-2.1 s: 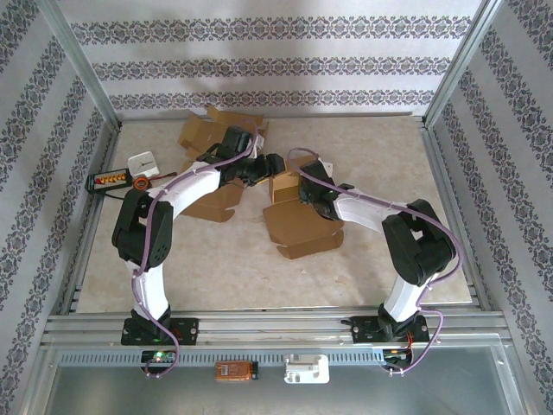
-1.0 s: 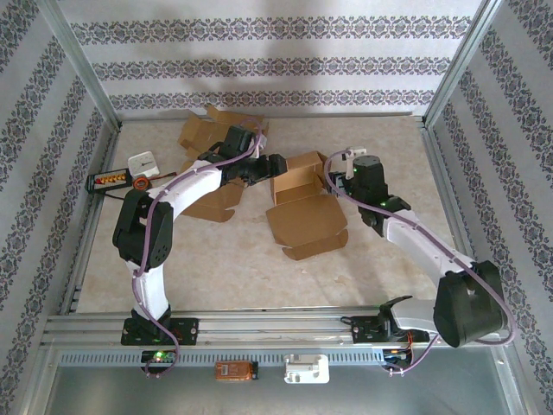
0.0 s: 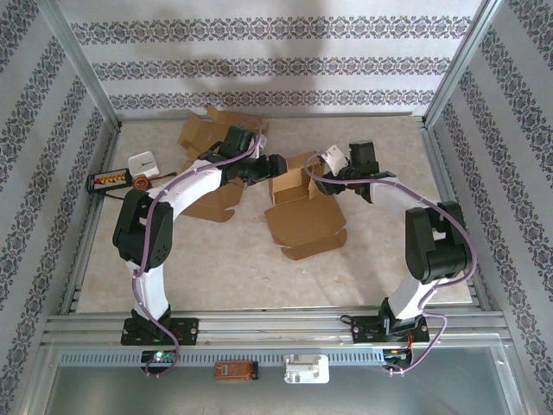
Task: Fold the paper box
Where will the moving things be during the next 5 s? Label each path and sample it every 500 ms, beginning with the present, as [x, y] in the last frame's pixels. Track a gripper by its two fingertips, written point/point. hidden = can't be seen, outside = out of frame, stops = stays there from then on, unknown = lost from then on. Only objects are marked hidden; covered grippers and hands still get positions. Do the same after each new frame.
brown cardboard box: [304, 207] [304, 207] [294, 212] [297, 204] [297, 201] [288, 207] [274, 215] [272, 213] [273, 213] [282, 212] [286, 202]
robot's left gripper: [269, 176]/[286, 171] [269, 177]/[286, 171] [261, 177]/[281, 170] [259, 182]/[280, 174] [260, 182]/[280, 174] [255, 184]/[275, 176] [242, 184]/[263, 174] [242, 185]/[263, 176] [242, 185]/[263, 176] [219, 175]/[240, 165] [167, 175]/[192, 163]
robot's right gripper: [319, 180]/[332, 169] [307, 177]/[315, 169] [304, 177]/[307, 176] [293, 170]/[299, 169] [285, 163]/[295, 162] [288, 166]/[290, 166] [290, 198]/[297, 196] [292, 197]/[303, 194] [287, 183]/[293, 181] [290, 178]/[291, 178] [283, 181]/[283, 180]

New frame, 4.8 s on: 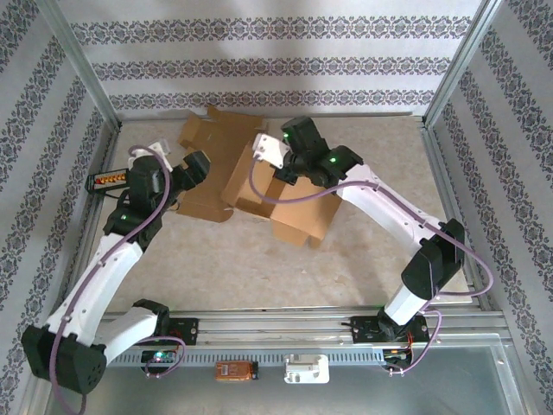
brown cardboard box: [282, 191] [293, 218] [299, 237] [300, 242] [301, 243] [301, 243] [299, 243] [296, 241] [295, 239] [293, 232] [284, 216]
robot's left gripper: [180, 167]/[203, 156] [165, 180]/[191, 168] [169, 181]/[194, 168] [190, 173]/[216, 167] [229, 167]/[249, 165] [247, 179]/[267, 178] [252, 187]/[273, 184] [249, 197]/[272, 194] [264, 199]/[274, 198] [268, 205]/[270, 206] [256, 166]/[257, 166]
robot's right gripper: [275, 160]/[275, 159] [277, 224]/[276, 222] [262, 240]/[258, 233] [265, 227]/[265, 207] [342, 189]/[363, 202] [350, 230]/[370, 252] [346, 232]/[351, 237] [335, 213]/[335, 213] [327, 207]/[328, 207] [325, 202]/[326, 202] [306, 166]/[310, 165]

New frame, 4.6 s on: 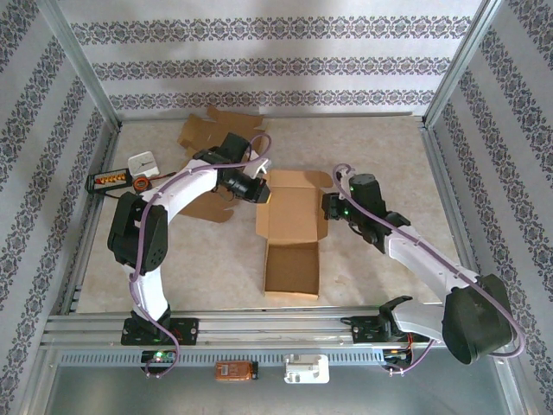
brown cardboard box: [293, 230] [282, 213] [271, 195] [265, 194] [268, 191] [279, 180] [278, 179] stops
robot's left gripper: [268, 200]/[269, 201] [253, 163]/[254, 163] [251, 159]/[252, 159] [252, 158]/[252, 158] [252, 159]/[252, 159] [240, 145]/[255, 153] [243, 139]/[259, 154] [244, 151]/[250, 157] [236, 148]/[248, 159] [238, 143]/[249, 154] [245, 151]/[247, 152]
robot's right gripper: [323, 199]/[324, 199] [303, 167]/[308, 166] [297, 174]/[318, 162] [295, 151]/[315, 134] [301, 166]/[306, 163] [309, 150]/[310, 150] [305, 149]/[305, 149] stops

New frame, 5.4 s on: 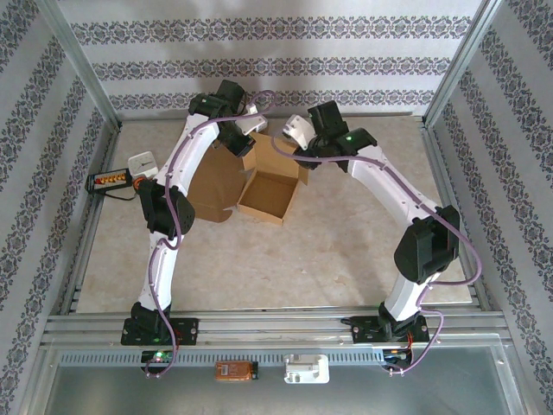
brown cardboard box: [271, 176] [270, 175] [275, 168] [282, 163] [284, 162] [282, 168] [277, 185] stops
robot's left gripper: [246, 151]/[246, 151] [246, 150]/[246, 150] [249, 147]/[249, 147] [263, 141]/[263, 141] [261, 155]/[262, 155] [256, 167]/[262, 165] [249, 178]/[261, 175] [248, 185]/[260, 182] [240, 142]/[258, 135] [245, 154]/[260, 144] [250, 173]/[260, 166]
robot's right gripper: [299, 155]/[306, 146] [303, 162]/[312, 155] [306, 156]/[307, 155] [309, 141]/[310, 141] [305, 152]/[306, 152] [302, 160]/[305, 160] [298, 171]/[309, 171] [298, 174]/[315, 173] [304, 128]/[324, 132] [296, 139]/[313, 143] [291, 161]/[304, 164]

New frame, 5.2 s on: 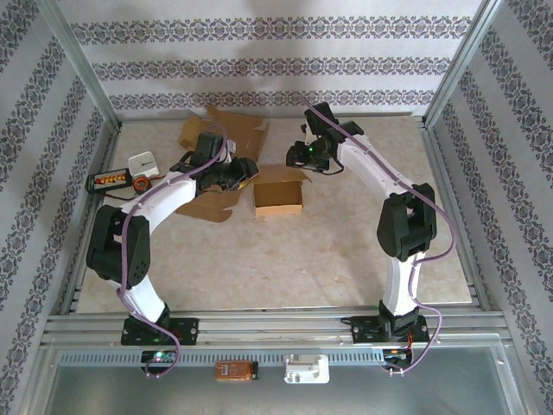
robot's left gripper: [250, 178]/[258, 172] [250, 194]/[257, 188] [249, 193]/[258, 185] [248, 205]/[256, 199] [246, 199]/[260, 190] [249, 201]/[264, 189] [248, 200]/[263, 188] [248, 199]/[263, 187] [248, 199]/[263, 187] [248, 199]/[263, 186] [250, 195]/[265, 182]
robot's right gripper: [291, 164]/[304, 167] [292, 186]/[305, 188] [291, 172]/[307, 175] [296, 192]/[313, 193] [304, 189]/[313, 191] [304, 198]/[308, 199] [302, 187]/[310, 191] [298, 191]/[302, 194] [295, 193]/[305, 198] [297, 193]/[299, 195] [300, 194]/[300, 194]

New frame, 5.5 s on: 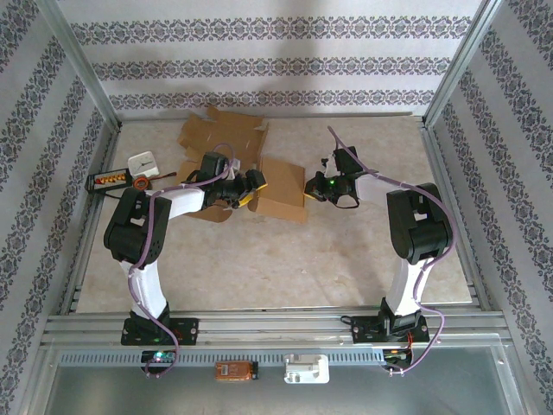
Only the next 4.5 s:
brown cardboard box: [281, 190] [282, 189] [281, 183] [274, 175] [264, 168] [265, 167] [262, 176] [273, 206] [275, 217] [274, 217]
robot's left gripper: [252, 197]/[266, 184] [267, 194]/[277, 184] [269, 189]/[276, 180] [257, 175]/[263, 165] [256, 176]/[261, 165] [256, 171]/[259, 159] [218, 151]/[234, 136] [186, 171]/[214, 193] [209, 199]/[224, 230] [215, 195]/[236, 219]
robot's right gripper: [305, 193]/[306, 193] [305, 193]/[306, 193] [305, 188]/[315, 195] [255, 202]/[276, 177] [267, 189]/[276, 164] [266, 177]/[270, 165] [267, 182]/[271, 168] [276, 216]/[278, 204] [276, 223]/[278, 202] [290, 199]/[308, 179]

